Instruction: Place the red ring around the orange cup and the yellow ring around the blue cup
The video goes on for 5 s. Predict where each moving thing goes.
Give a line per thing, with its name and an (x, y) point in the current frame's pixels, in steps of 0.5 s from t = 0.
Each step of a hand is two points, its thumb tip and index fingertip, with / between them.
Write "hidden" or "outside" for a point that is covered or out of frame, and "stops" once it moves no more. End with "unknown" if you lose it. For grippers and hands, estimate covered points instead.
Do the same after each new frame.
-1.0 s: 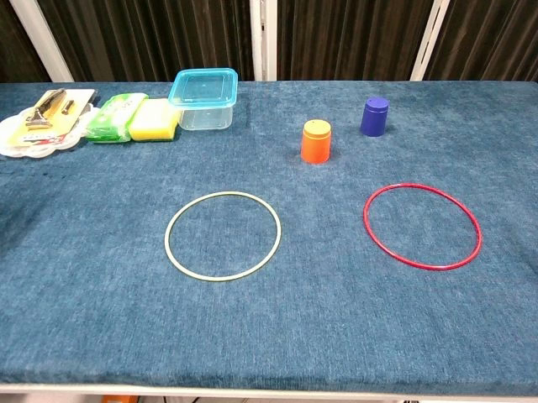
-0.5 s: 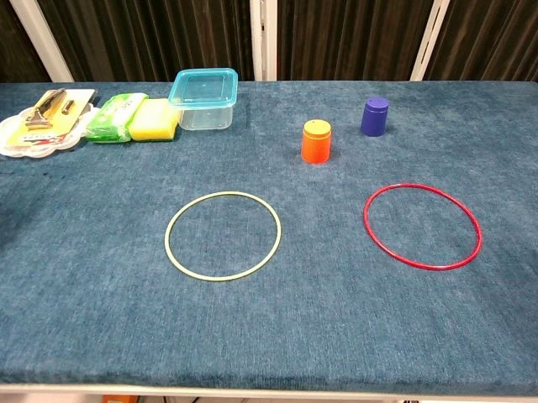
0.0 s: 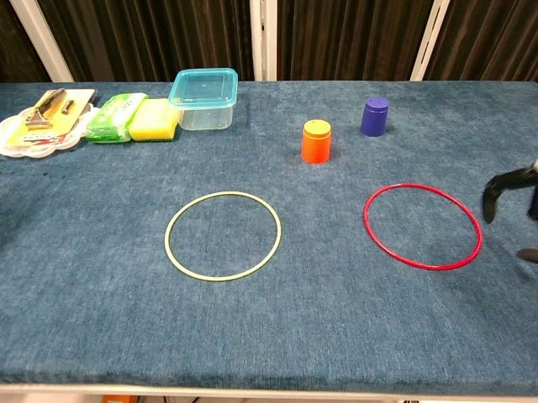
red ring: (422, 226) (422, 226) (450, 181) (451, 129) (379, 93) (309, 142) (295, 165) stops
yellow ring: (223, 236) (223, 236) (223, 236) (223, 236) (223, 236) (223, 236) (223, 236) (223, 236) (223, 236) (224, 229) (245, 178)
right robot hand: (519, 254)/(488, 221) (472, 261)/(462, 251) (470, 241)/(467, 234) (447, 196)/(445, 189) (393, 154)/(390, 148) (361, 151)/(351, 143) (347, 160)/(322, 142) (305, 229)/(277, 213) (282, 246)/(263, 238) (280, 249)/(266, 243) (296, 215)/(292, 213)

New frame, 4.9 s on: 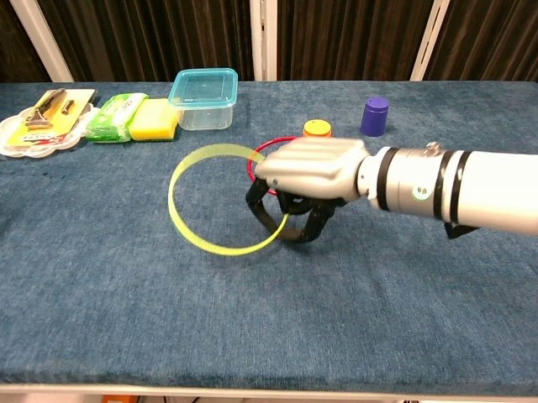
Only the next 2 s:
yellow ring: (229, 200) (313, 93) (376, 83) (376, 104) (370, 127)
right robot hand: (281, 235)/(277, 233) (356, 136)/(352, 133) (407, 119)/(404, 115) (408, 119)/(402, 114) (419, 114)/(401, 104)

